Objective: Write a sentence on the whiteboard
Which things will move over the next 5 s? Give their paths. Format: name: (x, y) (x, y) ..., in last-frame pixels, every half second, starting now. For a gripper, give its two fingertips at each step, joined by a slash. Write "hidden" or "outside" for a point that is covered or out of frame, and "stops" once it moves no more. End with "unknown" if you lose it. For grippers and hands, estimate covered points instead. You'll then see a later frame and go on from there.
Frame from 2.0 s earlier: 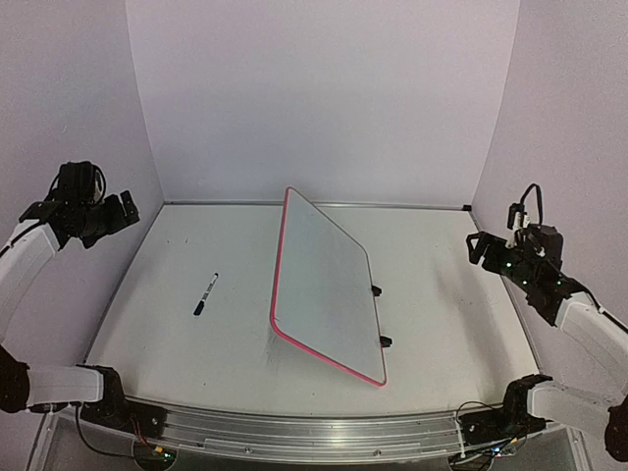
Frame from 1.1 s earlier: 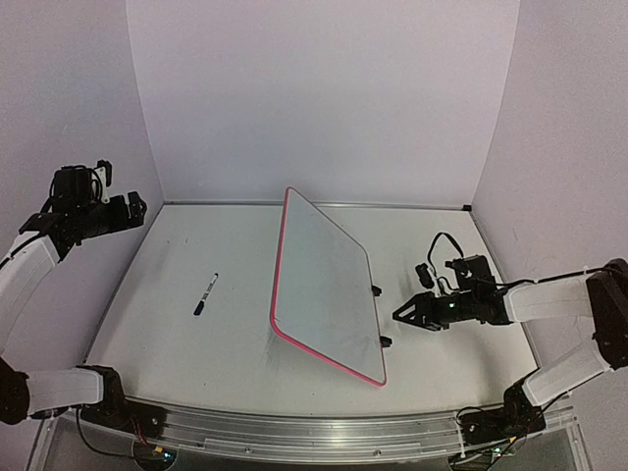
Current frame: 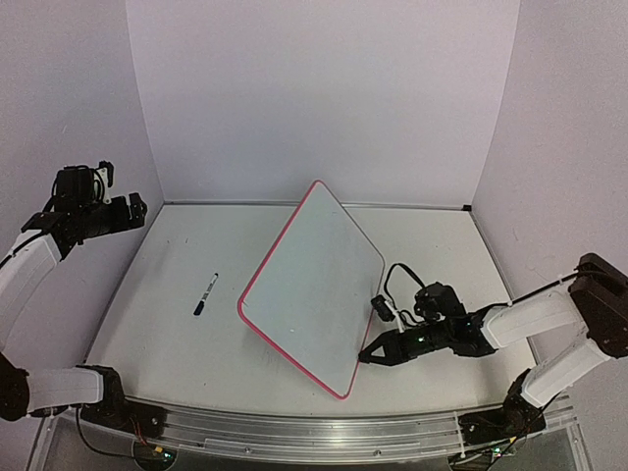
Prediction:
pink-framed whiteboard: (317, 288) (314, 287) (314, 287) (315, 282) (316, 272) (318, 261) (333, 251) stops
left gripper: (135, 215)/(147, 208) (136, 215)/(148, 208) (136, 216)/(148, 209) (137, 216)/(149, 209) (139, 216)/(151, 210) (140, 217)/(152, 210) (143, 217)/(155, 210) (148, 220)/(160, 212) (165, 247)/(175, 240) (183, 274)/(191, 268) (197, 302)/(204, 296)
right gripper: (360, 359)/(359, 355) (355, 366)/(354, 362) (362, 361)/(360, 354) (344, 360)/(342, 355) (313, 357)/(311, 352) (283, 353)/(279, 349) (231, 343)/(228, 339) (230, 334)/(227, 330) (281, 314)/(277, 310) (334, 294)/(329, 289) (382, 277)/(375, 272)

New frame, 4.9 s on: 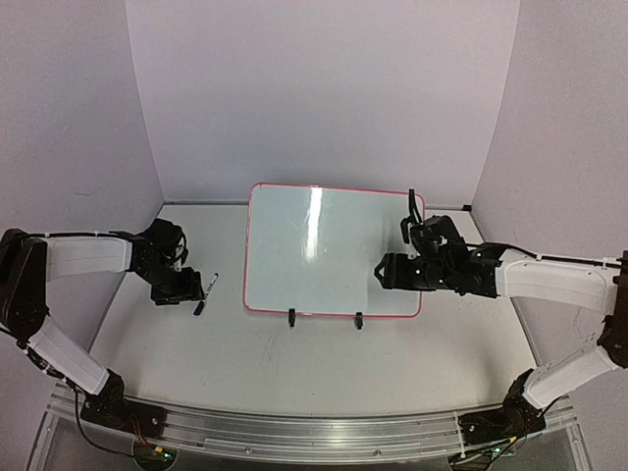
white marker pen: (207, 292) (207, 292) (207, 292) (203, 292) (193, 259) (198, 229) (272, 265) (320, 290) (330, 295) (331, 303) (333, 304)
dark blue marker cap: (199, 308) (199, 308) (199, 308) (198, 309) (189, 277) (192, 250) (254, 286) (295, 310) (301, 313) (298, 321) (300, 322)
left gripper: (198, 299)/(205, 293) (195, 306)/(204, 301) (194, 308)/(204, 304) (195, 309)/(202, 307) (189, 280)/(193, 277) (195, 254)/(198, 251) (256, 290)/(260, 285) (298, 314)/(300, 308) (304, 317)/(306, 311) (302, 324)/(304, 318) (304, 325)/(306, 319)
right gripper: (382, 276)/(375, 271) (385, 278)/(378, 273) (388, 278)/(380, 273) (393, 277)/(385, 272) (390, 267)/(382, 262) (380, 252)/(373, 246) (361, 269)/(354, 257) (348, 283)/(341, 272) (335, 301)/(329, 292) (331, 300)/(325, 291) (330, 304)/(323, 296)

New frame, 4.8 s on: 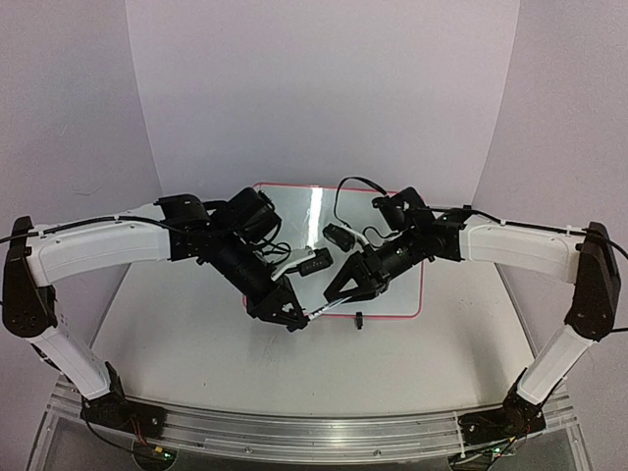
white marker pen: (333, 303) (334, 304) (336, 305) (337, 301) (339, 283) (346, 244) (347, 236) (348, 241) (353, 240) (375, 231) (397, 237)
dark blue marker cap: (299, 322) (302, 322) (303, 322) (305, 317) (311, 293) (313, 248) (312, 239) (312, 245) (301, 243) (283, 271) (275, 338)
left gripper: (303, 325)/(305, 319) (306, 325)/(307, 319) (307, 325)/(309, 319) (307, 323)/(309, 317) (302, 314)/(304, 307) (310, 258)/(309, 250) (318, 248)/(317, 241) (315, 245)/(314, 238) (303, 242)/(302, 235) (287, 272)/(284, 265) (282, 340)/(280, 333)
right gripper: (331, 302)/(324, 293) (328, 306)/(322, 299) (326, 310)/(321, 303) (326, 307)/(323, 302) (332, 285)/(331, 281) (339, 245)/(339, 241) (339, 238)/(338, 234) (339, 243)/(337, 239) (347, 241)/(346, 236) (374, 232)/(374, 227) (394, 238)/(394, 233)

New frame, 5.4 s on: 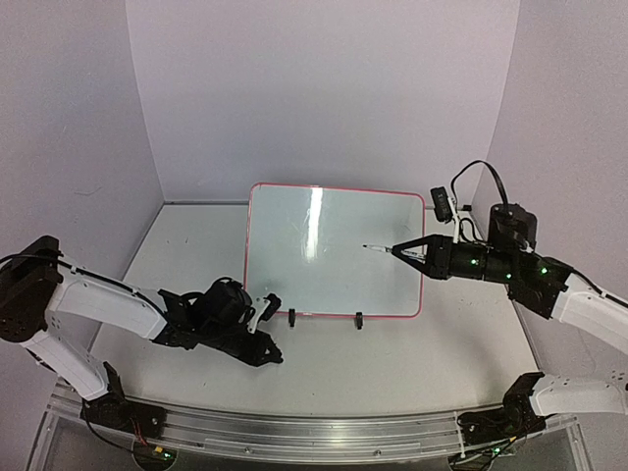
white marker pen: (396, 251) (398, 255) (398, 256) (398, 257) (397, 256) (397, 254) (397, 251) (396, 252) (389, 257) (349, 261) (295, 245)
left gripper: (282, 362)/(281, 355) (265, 352)/(273, 343) (240, 303)/(251, 295) (234, 237)/(242, 232) (248, 212)/(254, 206) (257, 198)/(259, 193) (261, 193)/(261, 189) (257, 200)/(256, 196) (244, 214)/(243, 210) (238, 220)/(237, 216) (238, 220)/(237, 216)
right gripper: (392, 253)/(392, 248) (394, 257)/(394, 252) (394, 258)/(394, 253) (394, 259)/(394, 254) (394, 258)/(394, 253) (394, 256)/(394, 251) (394, 253)/(394, 248) (392, 254)/(393, 249) (384, 259)/(385, 254) (345, 262)/(346, 257) (290, 247)/(291, 242)

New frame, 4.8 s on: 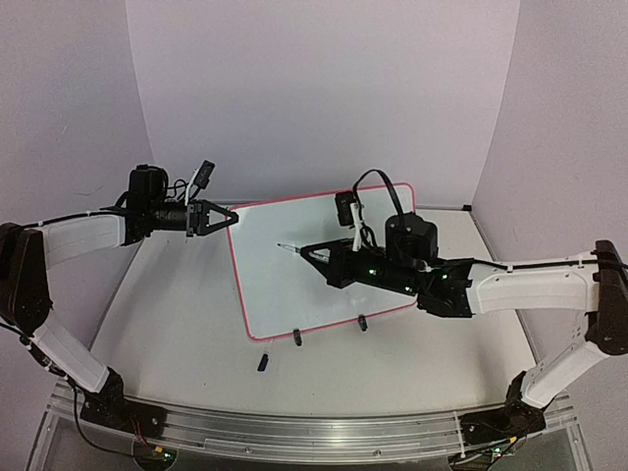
white marker pen: (305, 252) (274, 232) (263, 233) (261, 229) (264, 254) (262, 241) (260, 228) (261, 231) (273, 237) (269, 244) (264, 254)
right gripper: (300, 254)/(301, 249) (269, 233)/(270, 228) (259, 234)/(260, 230) (257, 231)/(258, 226) (261, 256)/(262, 251) (258, 243)/(259, 238) (256, 230)/(257, 225) (258, 234)/(259, 229) (269, 239)/(270, 234) (266, 246)/(267, 241) (261, 255)/(262, 250)

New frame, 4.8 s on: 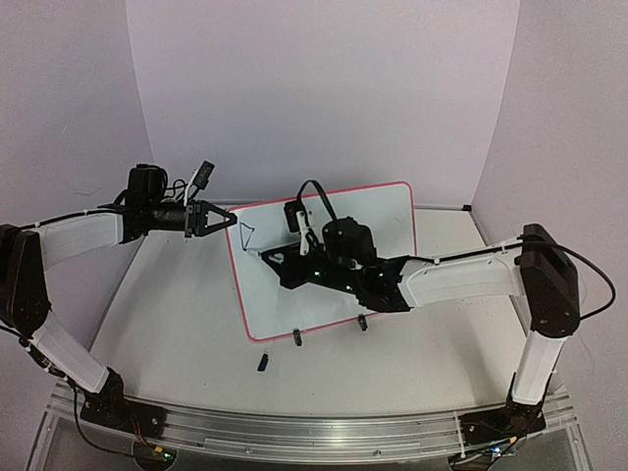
white marker pen: (264, 254) (266, 252) (272, 241) (272, 240) (271, 242) (272, 245) (275, 253) (275, 249) (279, 247) stops
right gripper: (261, 256)/(262, 251) (261, 254)/(262, 249) (267, 243)/(268, 238) (268, 242)/(269, 237) (267, 244)/(268, 239) (269, 247)/(270, 242) (271, 255)/(272, 250) (272, 251)/(273, 246) (276, 249)/(277, 244) stops

